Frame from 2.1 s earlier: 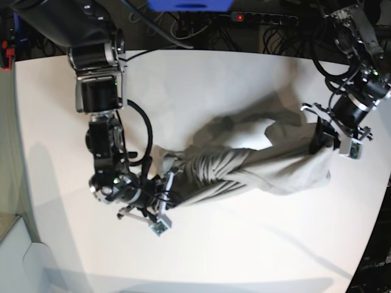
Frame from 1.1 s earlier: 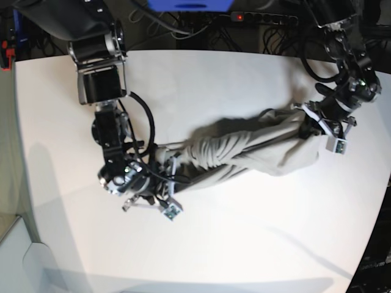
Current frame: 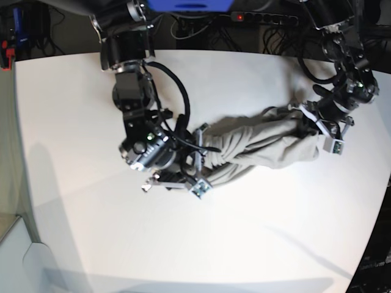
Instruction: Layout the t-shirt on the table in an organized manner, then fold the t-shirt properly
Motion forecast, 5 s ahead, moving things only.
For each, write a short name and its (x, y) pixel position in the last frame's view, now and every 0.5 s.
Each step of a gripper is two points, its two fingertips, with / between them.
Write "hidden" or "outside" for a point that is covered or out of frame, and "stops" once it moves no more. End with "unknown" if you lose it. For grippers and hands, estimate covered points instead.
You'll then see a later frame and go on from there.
grey t-shirt: (241, 148) (241, 148) (241, 148) (240, 149) (236, 148) (229, 143) (230, 141) (234, 142) (235, 144) (235, 145) (243, 140)
robot's left gripper: (303, 136)/(300, 135) (302, 132)/(299, 131) (300, 132)/(297, 131) (301, 132)/(298, 131) (298, 129)/(295, 128) (272, 105)/(269, 104) (270, 99)/(267, 99) (271, 99)/(268, 98) (276, 107)/(273, 106) (282, 108)/(267, 102) (296, 145)/(265, 134)
robot's right gripper: (199, 162)/(186, 174) (215, 154)/(203, 166) (216, 156)/(209, 163) (205, 175)/(204, 176) (192, 167)/(187, 172) (215, 150)/(199, 168) (217, 152)/(201, 168) (220, 158)/(213, 164) (210, 179)/(206, 182) (211, 170)/(207, 174) (210, 166)/(206, 170)

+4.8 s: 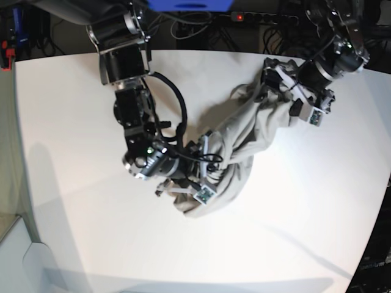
grey t-shirt: (235, 145) (254, 133) (247, 133) (245, 140) (243, 147) (242, 149) (241, 147) (238, 144) (229, 139) (213, 139) (197, 139)
robot's left gripper: (289, 114)/(257, 100) (272, 174)/(242, 161) (256, 180)/(227, 170) (255, 168)/(252, 167) (271, 165)/(268, 164) (311, 152)/(311, 152) (295, 151)/(295, 151) (302, 163)/(277, 159) (285, 152)/(268, 149) (243, 158)/(227, 153) (209, 132)/(195, 126)
robot's right gripper: (210, 169)/(206, 173) (230, 152)/(226, 157) (230, 148)/(227, 154) (226, 154)/(223, 159) (208, 177)/(205, 182) (165, 201)/(161, 205) (190, 195)/(186, 199) (222, 181)/(218, 185) (207, 169)/(203, 174) stops

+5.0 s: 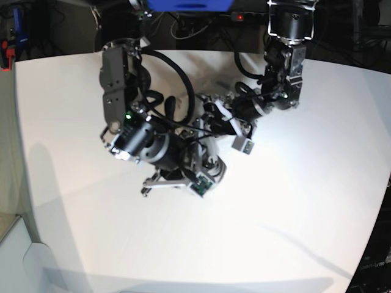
grey t-shirt: (197, 139) (188, 145) (188, 145) (186, 146) (188, 142) (201, 130) (202, 123) (193, 123) (193, 122) (192, 122) (188, 122)
robot's left gripper: (209, 132)/(195, 126) (205, 130)/(198, 127) (205, 130)/(198, 126) (205, 129)/(198, 126) (206, 127)/(199, 123) (229, 180)/(211, 168) (232, 169)/(215, 152) (227, 169)/(213, 150) (197, 167)/(185, 148) (197, 167)/(185, 147) (185, 160)/(173, 141)
robot's right gripper: (206, 168)/(202, 173) (170, 201)/(167, 203) (188, 161)/(174, 174) (182, 155)/(166, 170) (178, 153)/(176, 155) (203, 140)/(201, 142) (180, 146)/(179, 148) (175, 145)/(174, 147) (178, 145)/(177, 147) (178, 146)/(177, 148) (171, 145)/(170, 147)

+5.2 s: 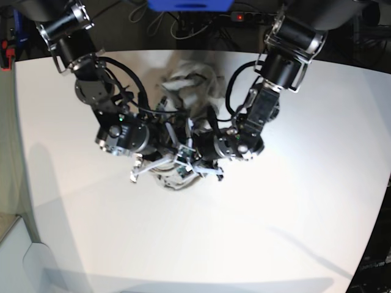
grey t-shirt: (186, 122) (188, 123) (216, 131) (216, 123) (211, 120) (205, 115) (206, 115) (211, 116) (219, 120) (239, 119) (239, 125)
robot's left gripper: (180, 157)/(170, 141) (190, 161)/(186, 156) (228, 172)/(224, 169) (232, 159)/(228, 155) (221, 151)/(217, 148) (213, 147)/(209, 144) (216, 155)/(205, 146) (225, 153)/(216, 147) (222, 153)/(218, 151) (256, 165)/(252, 163) (265, 160)/(261, 158)
robot's right gripper: (172, 145)/(171, 147) (178, 148)/(177, 151) (165, 149)/(165, 150) (165, 159)/(165, 160) (185, 150)/(176, 167) (195, 136)/(184, 155) (187, 145)/(186, 147) (186, 137)/(185, 139) (196, 121)/(195, 123) (175, 107)/(175, 109) (143, 139)/(142, 140)

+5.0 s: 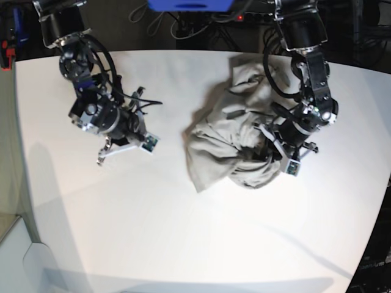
grey t-shirt: (239, 125) (232, 119) (225, 112) (226, 110) (216, 124) (203, 143) (193, 159) (183, 170) (146, 195) (87, 244) (115, 250)
robot's left gripper: (265, 160)/(261, 158) (251, 144)/(248, 143) (245, 136)/(241, 135) (246, 136)/(242, 135) (271, 141)/(267, 140) (294, 146)/(290, 145) (357, 162)/(354, 162) (380, 168)/(377, 168) (356, 156)/(354, 156) (353, 155)/(350, 155) (352, 155)/(350, 155)
robot's right gripper: (143, 139)/(142, 140) (183, 153)/(172, 169) (195, 143)/(182, 164) (195, 140)/(195, 140) (142, 175)/(142, 175) (119, 194)/(118, 195) (117, 209)/(116, 210) (85, 220)/(84, 221) outside outside outside

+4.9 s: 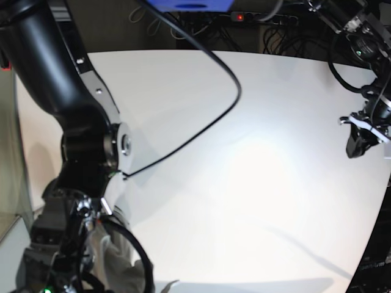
grey t-shirt: (107, 253) (150, 235) (160, 227) (170, 220) (185, 214) (197, 198) (206, 189) stops
robot's left gripper: (352, 155)/(350, 155) (352, 155)/(350, 155) (352, 155)/(350, 155) (346, 145)/(344, 145) (348, 132)/(327, 131) (321, 144)/(299, 144) (224, 163)/(221, 162) (213, 160)/(213, 160) (221, 157)/(221, 157) (268, 135)/(268, 135) (240, 155)/(240, 155)
robot's right gripper: outside outside outside outside (264, 266)/(259, 280) (195, 231)/(189, 243) (140, 222)/(132, 231) (136, 221)/(129, 230) (112, 222)/(102, 229) (111, 222)/(101, 228) (111, 211)/(101, 216)

